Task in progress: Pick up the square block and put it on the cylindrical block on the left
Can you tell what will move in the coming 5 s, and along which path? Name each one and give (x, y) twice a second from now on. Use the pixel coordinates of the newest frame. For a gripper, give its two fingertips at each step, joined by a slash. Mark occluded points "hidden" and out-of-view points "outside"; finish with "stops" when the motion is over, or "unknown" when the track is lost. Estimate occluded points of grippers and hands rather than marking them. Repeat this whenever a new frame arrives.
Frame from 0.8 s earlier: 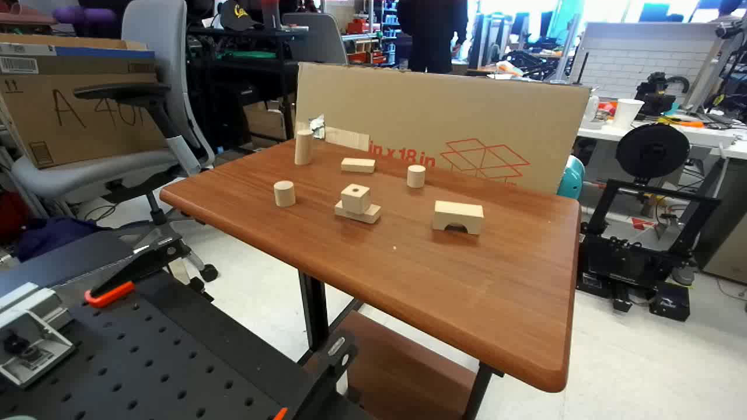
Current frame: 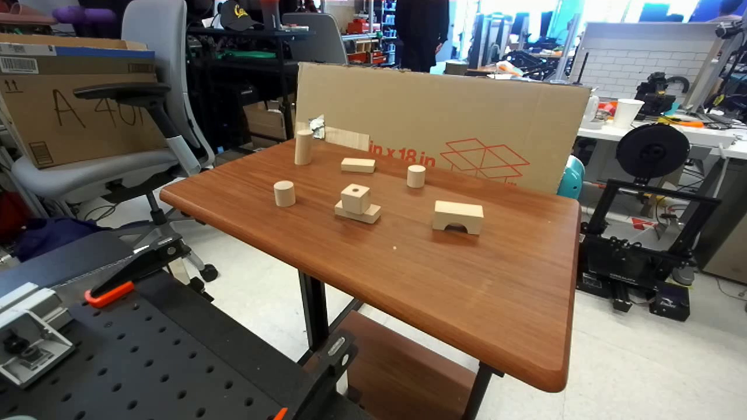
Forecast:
wooden cube with hole: (355, 198) (355, 198) (355, 198) (355, 198) (355, 198) (355, 198) (355, 198) (355, 198) (354, 197) (335, 175) (306, 162)
gripper: outside outside outside (394, 45)/(305, 53) (355, 134)/(292, 119) (366, 160)/(313, 143) (376, 182)/(325, 166) (378, 200)/(336, 188) (369, 201)/(349, 195) (349, 169)/(330, 166) (317, 160)/(298, 157)

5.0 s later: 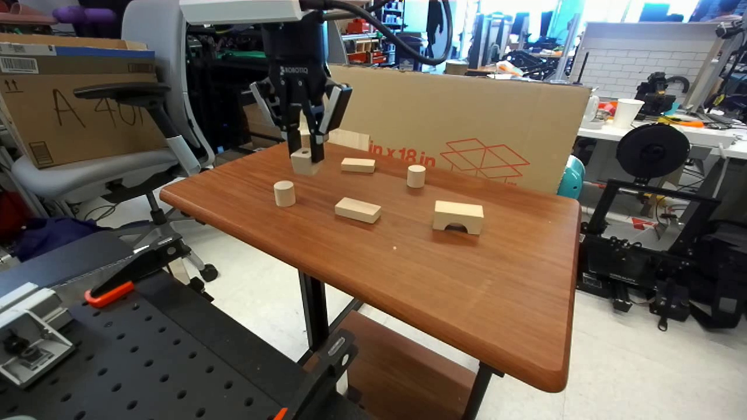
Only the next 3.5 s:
wooden cube with hole: (306, 162) (280, 168) (272, 168) (274, 167) (277, 171) stops
gripper: (317, 160)/(298, 157) (289, 168)/(270, 164) (283, 167)/(265, 163) (284, 166)/(266, 162) (288, 170)/(270, 166) (292, 177)/(274, 173) (287, 176)/(268, 172) (305, 160)/(260, 154)

